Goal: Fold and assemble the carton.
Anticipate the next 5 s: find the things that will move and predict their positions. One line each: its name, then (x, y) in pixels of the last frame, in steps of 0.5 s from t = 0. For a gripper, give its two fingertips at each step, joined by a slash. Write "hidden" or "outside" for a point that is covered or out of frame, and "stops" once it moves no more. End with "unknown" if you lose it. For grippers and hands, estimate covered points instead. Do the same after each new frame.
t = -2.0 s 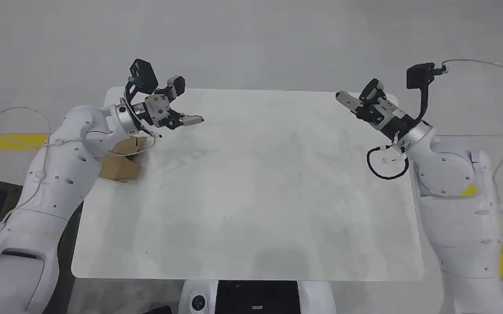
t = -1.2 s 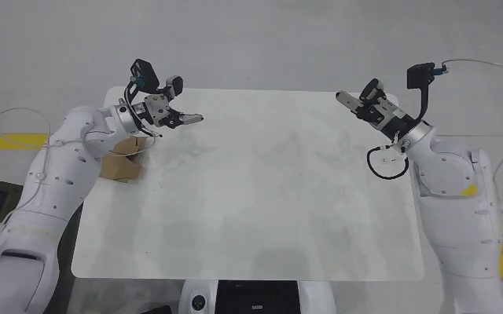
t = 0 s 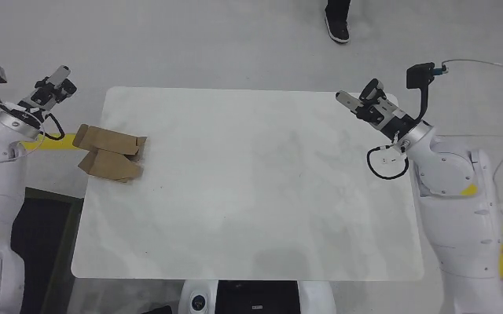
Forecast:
brown cardboard carton: (111, 153) (111, 153) (111, 153) (112, 154) (115, 144) (120, 118) (143, 101) (188, 105) (227, 123) (246, 136) (250, 144)
robot's left gripper: (68, 80)/(65, 68) (35, 113)/(38, 92) (61, 144)/(65, 119) (78, 151)/(84, 128) (86, 133)/(86, 132) (73, 95)/(73, 94) (109, 64)/(109, 64) (167, 65)/(167, 65) (221, 81)/(221, 81) (243, 97)/(243, 97) (247, 104)/(247, 104)
robot's right gripper: (337, 96)/(362, 84) (337, 96)/(362, 84) (337, 96)/(362, 84) (337, 96)/(362, 84) (337, 96)/(362, 84) (337, 96)/(362, 84) (337, 96)/(362, 84) (337, 96)/(362, 84) (337, 96)/(362, 84) (305, 120)/(321, 103) (274, 153)/(276, 132)

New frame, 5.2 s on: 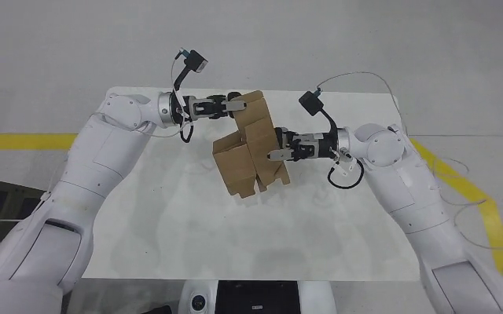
brown cardboard carton: (251, 146) (250, 147) (254, 141) (263, 124) (267, 115) (267, 115) (265, 114) (262, 121) (267, 164) (268, 177) (269, 175)
robot's left gripper: (247, 105)/(247, 105) (248, 106)/(248, 106) (242, 93)/(238, 94) (219, 90)/(216, 90) (231, 110)/(227, 112) (239, 122)/(237, 126) (246, 127)/(246, 127) (236, 127)/(236, 127) (242, 167)/(242, 167) (243, 175)/(243, 175) (241, 177)/(241, 177)
robot's right gripper: (270, 158)/(270, 138) (253, 161)/(252, 151) (250, 155)/(250, 155) (262, 122)/(262, 122) (266, 118)/(266, 118) (267, 117)/(267, 117) (266, 117)/(266, 117) (278, 125)/(275, 126) (301, 159)/(292, 152) (298, 171)/(290, 165) (289, 169)/(289, 169)

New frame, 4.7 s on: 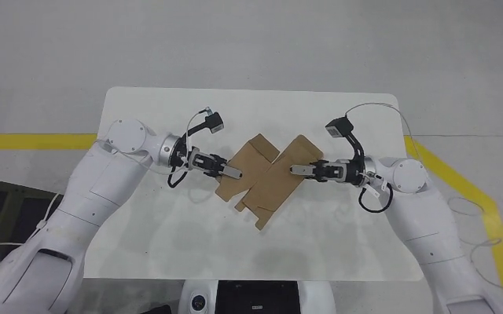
brown cardboard carton: (268, 178) (270, 173) (270, 147) (270, 136) (270, 134) (269, 133) (268, 131) (264, 130) (258, 129) (252, 128) (254, 142)
robot's left gripper: (242, 175)/(242, 175) (239, 171)/(239, 171) (231, 144)/(230, 137) (228, 125)/(221, 107) (230, 125)/(219, 102) (233, 121)/(226, 96) (234, 124)/(230, 101) (238, 125)/(239, 116) (239, 124)/(239, 124) (234, 112)/(234, 112) (245, 146)/(245, 146)
robot's right gripper: (291, 170)/(287, 167) (292, 163)/(292, 163) (291, 140)/(291, 140) (290, 132)/(290, 132) (292, 130)/(292, 130) (284, 131)/(284, 132) (286, 130)/(286, 130) (286, 131)/(286, 131) (286, 131)/(286, 131) (310, 135)/(316, 134) (300, 155)/(294, 139)

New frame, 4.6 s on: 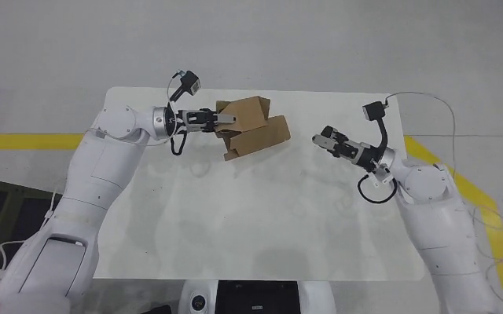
brown cardboard carton: (251, 128) (255, 146) (259, 163) (257, 164) (263, 161) (265, 163) (267, 162) (267, 155) (262, 153) (267, 147) (263, 157)
robot's left gripper: (236, 119)/(236, 119) (247, 151)/(247, 151) (247, 157)/(247, 157) (245, 157)/(245, 157) (245, 159)/(245, 159) (246, 164)/(246, 164) (245, 164)/(245, 165) (240, 156)/(225, 144) (248, 154)/(237, 151) (246, 144)/(234, 145) (241, 147)/(235, 145)
robot's right gripper: (314, 139)/(318, 133) (293, 157)/(287, 143) (277, 158)/(276, 152) (271, 160)/(270, 156) (272, 155)/(268, 153) (261, 160)/(260, 159) (262, 158)/(262, 158) (261, 151)/(261, 151) (248, 147)/(248, 147) (255, 143)/(255, 143) (266, 153)/(266, 153)

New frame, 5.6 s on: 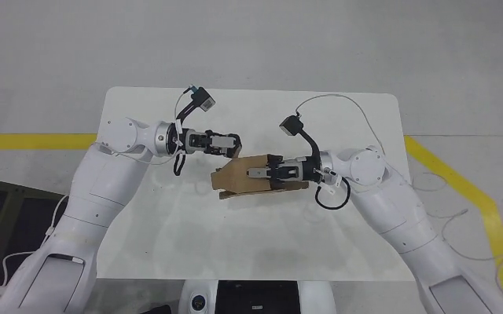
brown cardboard carton: (255, 174) (261, 160) (266, 146) (270, 135) (264, 128) (255, 130) (273, 140) (281, 147) (279, 145) (271, 147) (262, 151)
robot's left gripper: (240, 146)/(234, 142) (238, 141)/(232, 139) (241, 147)/(235, 146) (241, 151)/(236, 150) (244, 157)/(237, 157) (244, 158)/(237, 158) (234, 141)/(227, 139) (222, 135)/(230, 143) (232, 138)/(243, 150) stops
robot's right gripper: (247, 173)/(247, 173) (251, 164)/(251, 164) (258, 146)/(258, 146) (264, 128)/(264, 128) (260, 122)/(260, 122) (250, 126)/(250, 126) (273, 130)/(273, 130) (283, 144)/(283, 144) (278, 140)/(277, 140) (266, 145)/(266, 145) (256, 150)/(256, 150)

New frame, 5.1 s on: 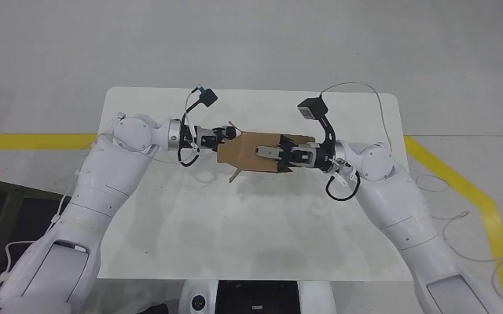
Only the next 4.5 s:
brown cardboard carton: (260, 152) (274, 134) (276, 133) (269, 146) (266, 150) (269, 158) (268, 161) (266, 160) (263, 159) (273, 156)
robot's left gripper: (235, 136)/(244, 147) (231, 134)/(241, 145) (237, 146)/(246, 162) (234, 142)/(244, 156) (236, 144)/(245, 159) (226, 122)/(237, 133) (230, 129)/(240, 142) (235, 135)/(244, 150) (235, 137)/(244, 152) (227, 123)/(235, 137)
robot's right gripper: (255, 150)/(255, 150) (270, 131)/(270, 131) (272, 128)/(272, 128) (262, 145)/(262, 145) (259, 145)/(259, 145) (261, 162)/(261, 162) (262, 159)/(262, 158) (260, 158)/(260, 158) (257, 157)/(257, 157) (269, 154)/(269, 154)

